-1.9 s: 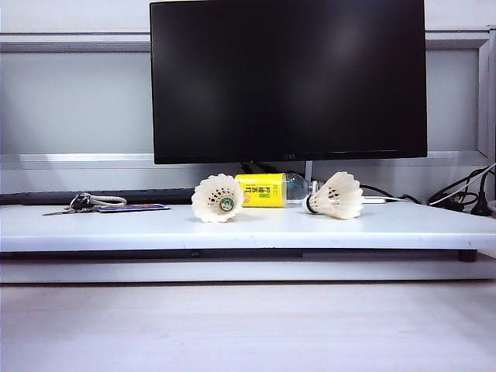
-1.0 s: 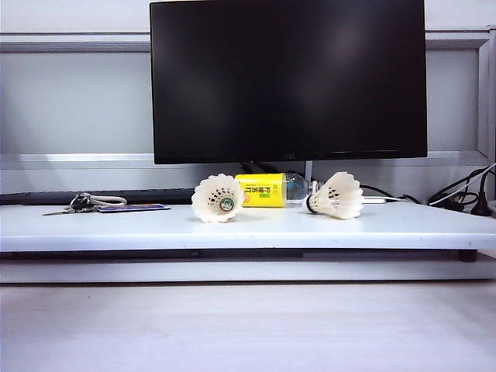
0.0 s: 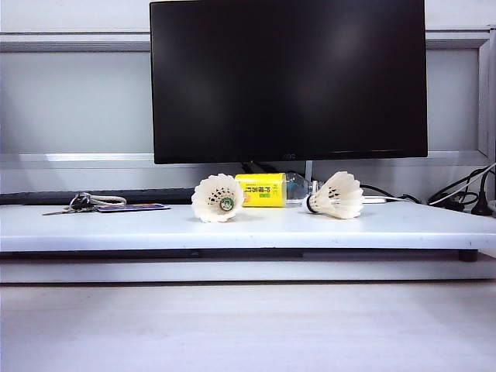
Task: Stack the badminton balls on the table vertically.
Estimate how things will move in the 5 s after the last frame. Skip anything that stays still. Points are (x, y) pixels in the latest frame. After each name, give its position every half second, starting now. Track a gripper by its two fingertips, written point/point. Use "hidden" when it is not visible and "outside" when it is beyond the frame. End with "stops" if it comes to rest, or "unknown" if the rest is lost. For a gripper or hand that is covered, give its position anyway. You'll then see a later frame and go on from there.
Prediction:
robot's left gripper: outside outside outside (133, 60)/(136, 57) (169, 116)/(172, 113) (211, 113)/(214, 111) (213, 173)/(229, 166) (219, 175)/(237, 169) (220, 192)/(238, 187) (209, 195)/(241, 190) (218, 197)/(247, 192)
robot's right gripper: outside outside (484, 90)/(490, 96) (454, 75)/(459, 81) (454, 83)/(459, 89) (431, 102)/(436, 107) (432, 110)/(437, 115) (432, 112)/(438, 116) (430, 112)/(435, 116) (420, 114)/(425, 118) (421, 115)/(426, 119)

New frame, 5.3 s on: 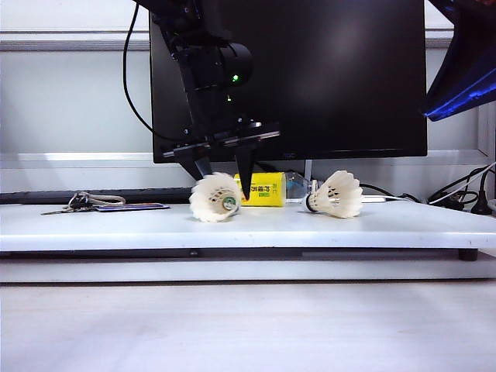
white feather shuttlecock: (216, 198) (222, 198) (227, 198) (226, 198) (221, 198) (226, 198) (230, 198) (232, 197) (240, 190) (251, 153) (259, 98)
robot's left gripper: (220, 206)/(249, 202) (213, 205)/(242, 203) (220, 206)/(249, 203) (224, 215)/(254, 212) (231, 213)/(251, 211) (238, 211)/(258, 208) (241, 210)/(258, 208) (243, 210)/(257, 208) (255, 201)/(270, 197) (265, 159)/(279, 154) (273, 79)/(285, 73)
robot's right gripper: (421, 115)/(426, 119) (421, 115)/(426, 119) (421, 115)/(426, 119) (421, 115)/(426, 119) (421, 115)/(426, 119) (421, 115)/(426, 119) (421, 117)/(427, 121) (421, 117)/(427, 121) (421, 118)/(427, 122) (432, 131)/(437, 135) (438, 135)/(444, 138)

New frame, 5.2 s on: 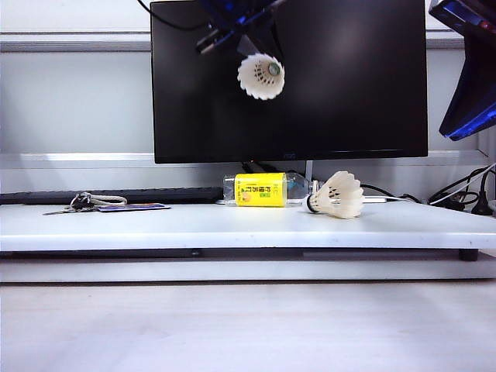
white feather shuttlecock: (262, 76) (245, 24) hidden hidden (160, 76) (175, 121) (184, 160) (193, 183) (198, 190) (199, 193) (211, 189)
robot's left gripper: (273, 69)/(285, 62) (261, 22)/(273, 15) outside outside (172, 16)/(186, 8) (180, 93)/(194, 89) (188, 138)/(203, 136) (196, 147)/(210, 146) (198, 160)/(217, 160) (200, 164)/(218, 164) (208, 155)/(226, 155)
robot's right gripper: (441, 137)/(447, 140) (447, 139)/(453, 142) (447, 139)/(453, 142) (449, 141)/(455, 144) (451, 145)/(457, 147) (450, 145)/(455, 147) (448, 149)/(454, 152) stops

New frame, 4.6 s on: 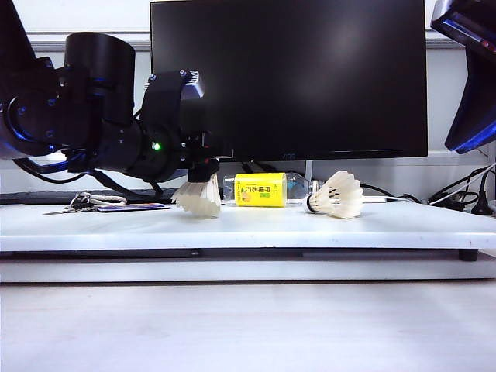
white feather shuttlecock: (199, 193) (211, 190) (207, 195) stops
robot's left gripper: (203, 167)/(221, 167) (208, 160)/(226, 160) (216, 150)/(234, 155) (220, 111)/(241, 108) (218, 184)/(244, 183) (220, 190)/(245, 190) (221, 196)/(245, 197) (221, 202)/(245, 203) (223, 204)/(240, 205) (222, 204)/(239, 206) (226, 204)/(237, 205)
robot's right gripper: (447, 151)/(453, 153) (447, 150)/(453, 153) (447, 150)/(453, 153) (442, 148)/(448, 151) (439, 147)/(445, 149) stops

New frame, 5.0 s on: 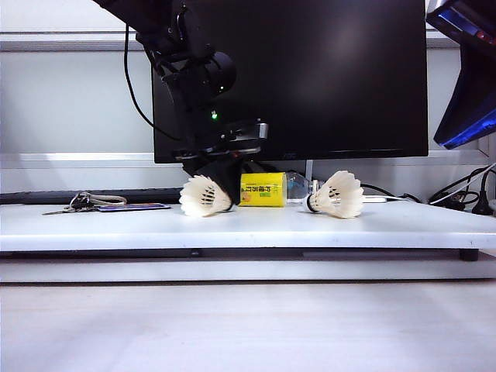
white feather shuttlecock: (206, 196) (236, 178) (249, 132) (239, 63) (209, 18) (142, 38) (130, 101) (135, 146) (132, 173) (127, 188) (123, 194)
robot's left gripper: (227, 204)/(238, 205) (257, 186)/(267, 183) (271, 135)/(281, 129) (263, 54)/(273, 47) outside (165, 25)/(176, 18) (113, 62)/(128, 58) (134, 117)/(150, 116) (135, 143)/(150, 142) (129, 158)/(145, 159) (124, 167)/(143, 166)

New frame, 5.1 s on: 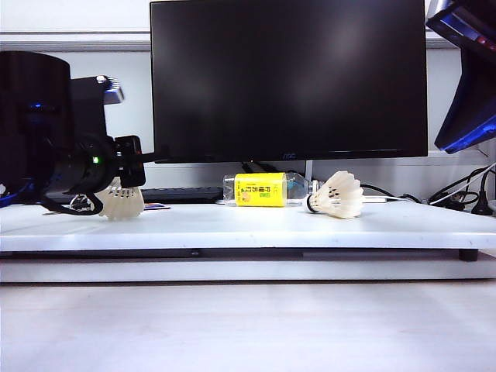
white feather shuttlecock: (122, 195) (130, 199) (135, 200) (131, 200) stops
robot's left gripper: (121, 170)/(140, 168) (133, 174)/(147, 173) (143, 124)/(157, 122) (154, 35)/(167, 34) (170, 112)/(182, 109) (172, 136)/(187, 134) (155, 186)/(171, 186) (150, 194)/(172, 194) (146, 195)/(170, 195) (146, 201)/(170, 201) (147, 208)/(171, 209)
robot's right gripper: (437, 150)/(442, 152) (435, 148)/(441, 151) (434, 147)/(439, 149) (422, 145)/(428, 148) (415, 139)/(420, 143) (412, 137)/(417, 141) (411, 137)/(417, 141) (407, 133)/(412, 137) stops

